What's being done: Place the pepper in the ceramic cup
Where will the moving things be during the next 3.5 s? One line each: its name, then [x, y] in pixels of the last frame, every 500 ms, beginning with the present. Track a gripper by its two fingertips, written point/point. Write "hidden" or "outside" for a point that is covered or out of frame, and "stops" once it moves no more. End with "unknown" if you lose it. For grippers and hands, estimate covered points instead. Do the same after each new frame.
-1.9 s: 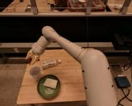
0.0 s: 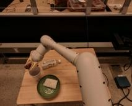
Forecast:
dark red pepper: [28, 66] [28, 66] [27, 66] [25, 67] [25, 68] stops
robot's right gripper: [28, 69]/[27, 68] [29, 70]/[26, 68] [26, 69]/[25, 68] [24, 70]/[24, 69] [25, 72]/[22, 69] [26, 72]/[23, 69] [26, 73]/[23, 69] [27, 74]/[21, 68]

